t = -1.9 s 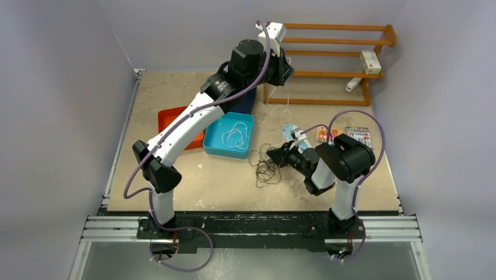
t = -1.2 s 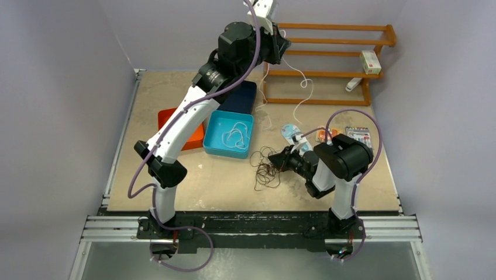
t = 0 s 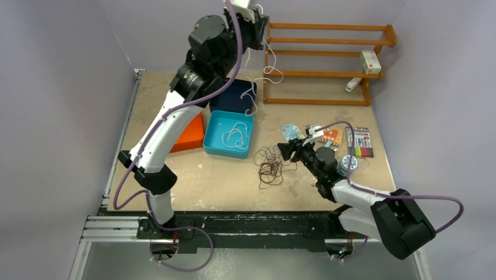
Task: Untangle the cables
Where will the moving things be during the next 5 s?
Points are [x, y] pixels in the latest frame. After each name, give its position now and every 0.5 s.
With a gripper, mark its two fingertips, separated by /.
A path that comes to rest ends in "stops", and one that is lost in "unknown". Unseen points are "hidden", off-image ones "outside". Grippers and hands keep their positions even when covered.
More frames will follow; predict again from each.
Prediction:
long white cable: [260, 73] [244, 88] [244, 107] [240, 115] [236, 123] [235, 129] [234, 131] [233, 132] stops
robot's left gripper: [266, 16]/[268, 16] [250, 23]/[251, 24] [243, 47]/[244, 47] [235, 62]/[236, 62] [223, 82]/[224, 82] [231, 97]/[232, 97] [230, 107]/[231, 107] [229, 112]/[229, 112] [227, 116]/[237, 116] [222, 113]/[239, 113] [213, 117]/[229, 117]

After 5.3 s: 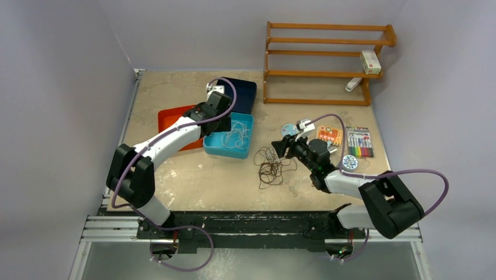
robot's left gripper: [211, 126]/[225, 126] [218, 124]/[227, 124] [219, 120]/[225, 120] [222, 121]/[223, 121] [229, 127]/[231, 127] [221, 121]/[228, 122] [204, 129]/[211, 130] [197, 134]/[205, 134] [199, 134]/[205, 134] [202, 135]/[205, 135] [204, 135]/[205, 135]

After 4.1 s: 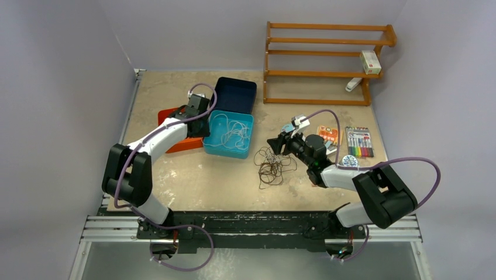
robot's left gripper: [199, 135]/[205, 134] [202, 135]/[204, 135] [205, 135]/[206, 135] [219, 135]/[220, 135] [213, 134]/[220, 135] [209, 128]/[219, 129] [202, 118]/[214, 118] [186, 109]/[203, 106] [164, 111]/[181, 105] [159, 114]/[176, 108] [158, 115]/[175, 108]
robot's right gripper: [267, 139]/[277, 135] [267, 139]/[277, 135] [267, 139]/[277, 135] [267, 139]/[277, 135] [267, 139]/[277, 135] [268, 137]/[278, 132] [264, 136]/[274, 129] [263, 120]/[277, 111] [257, 120]/[271, 111] [225, 123]/[234, 111] [214, 140]/[219, 129]

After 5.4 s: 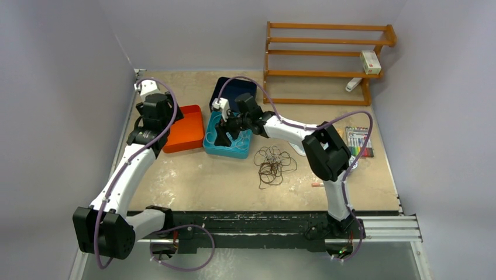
robot's left gripper: [158, 115]/[175, 108] [159, 115]/[176, 109] [159, 116]/[176, 109] [159, 116]/[176, 109] [160, 116]/[176, 110] [160, 116]/[176, 110] [166, 116]/[185, 109] [212, 123]/[230, 124] [238, 132]/[254, 135] [241, 132]/[256, 135] [249, 127]/[264, 131]
robot's right gripper: [215, 144]/[219, 133] [217, 143]/[219, 138] [219, 140]/[220, 139] [221, 142]/[222, 140] [215, 132]/[220, 122] [223, 131]/[230, 123] [236, 126]/[245, 119] [267, 131]/[277, 129] [269, 145]/[278, 142] [271, 152]/[274, 151] [278, 162]/[278, 162]

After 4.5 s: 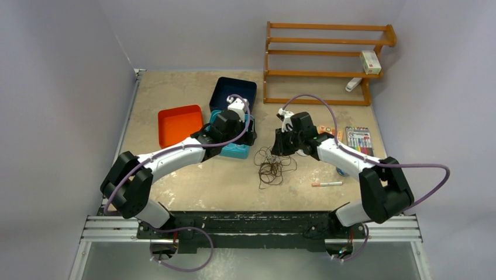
short white cable: [272, 160] [271, 161] [271, 161] [270, 162] [270, 162] [270, 162] [270, 162] [270, 162] [270, 162] [270, 152] [269, 147]
robot's left gripper: [241, 132]/[256, 135] [250, 127]/[265, 131] [264, 139]/[275, 144] [271, 143]/[278, 148] [273, 147]/[278, 151] [272, 144]/[279, 149] [274, 143]/[281, 148] [274, 151]/[280, 156] [277, 152]/[277, 152] [277, 134]/[278, 135] [276, 130]/[277, 130]
robot's right gripper: [272, 152]/[274, 151] [278, 163]/[278, 163] [279, 159]/[279, 159] [278, 158]/[278, 158] [278, 158]/[278, 158] [278, 159]/[278, 159] [279, 162]/[279, 162] [279, 162]/[279, 162] [279, 161]/[279, 161] [279, 152]/[282, 152] [281, 136]/[292, 135]

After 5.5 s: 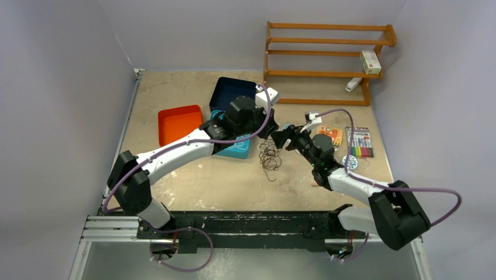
short white cable: [268, 145] [268, 141] [277, 104] [271, 98] [254, 93] [253, 94] [261, 89] [267, 64] [259, 31] [251, 53] [242, 69]
robot's left gripper: [278, 127]/[279, 127] [282, 116]/[283, 116] [281, 76]/[282, 77] [265, 72]/[266, 72] [239, 61]/[240, 62] [246, 66]/[247, 67] [256, 60]/[257, 61] [263, 32]/[264, 33] outside [244, 2]/[245, 2] [237, 41]/[238, 41]
robot's right gripper: [271, 132]/[283, 130] [263, 133]/[274, 130] [264, 141]/[275, 140] [280, 142]/[282, 142] [281, 143]/[290, 144] [280, 131]/[293, 128] [260, 121]/[273, 113] [261, 117]/[268, 115] [269, 137]/[277, 137] [272, 132]/[284, 131] [277, 125]/[291, 122]

